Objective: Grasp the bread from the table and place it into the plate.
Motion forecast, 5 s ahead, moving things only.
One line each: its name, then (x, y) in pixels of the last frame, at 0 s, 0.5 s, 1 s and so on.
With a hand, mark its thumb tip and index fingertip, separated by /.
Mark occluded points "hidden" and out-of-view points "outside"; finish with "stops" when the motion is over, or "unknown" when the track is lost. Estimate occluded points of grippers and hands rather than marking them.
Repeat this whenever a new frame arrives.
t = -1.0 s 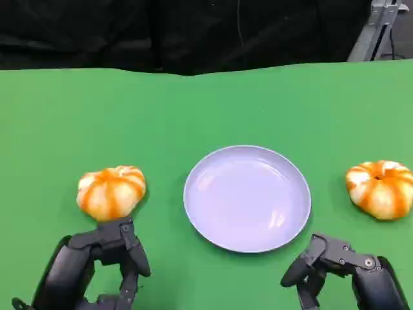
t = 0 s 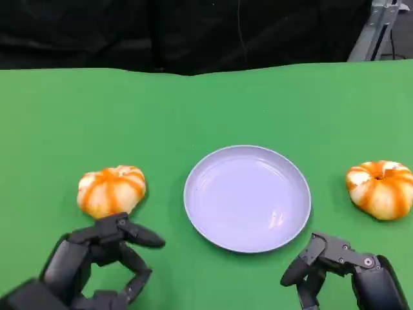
orange-striped bread roll: (112, 193) (112, 193) (112, 193) (112, 193) (112, 197) (127, 181) (166, 164) (212, 156) (245, 177) (247, 203) (245, 203)
left robot hand: (149, 271)/(163, 244) (138, 251)/(143, 182) (132, 234)/(132, 167) (127, 218)/(124, 170) (122, 218)/(123, 175) (130, 203)/(137, 164) (164, 189)/(175, 150) (209, 182)/(222, 143) (239, 199)/(258, 157) (235, 210)/(266, 151) (225, 200)/(248, 139)
right robot hand: (301, 280)/(283, 284) (299, 279)/(281, 282) (298, 279)/(280, 283) (297, 280)/(279, 284) (296, 280)/(278, 284) (297, 279)/(279, 283) (297, 281)/(279, 285) (296, 284)/(278, 288) (294, 286)/(276, 290) stops

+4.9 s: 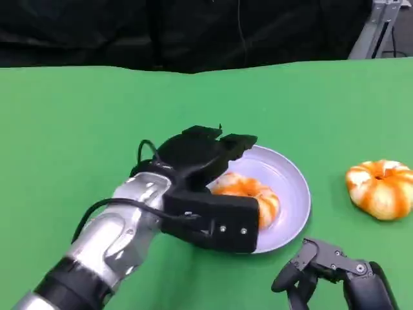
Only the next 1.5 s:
left robot hand: (228, 201)/(256, 139) (212, 192)/(219, 139) (139, 224)/(163, 216) (125, 263)/(145, 266)
right robot hand: (292, 285)/(273, 289) (294, 284)/(275, 288) (294, 283)/(276, 287) (302, 280)/(283, 284)

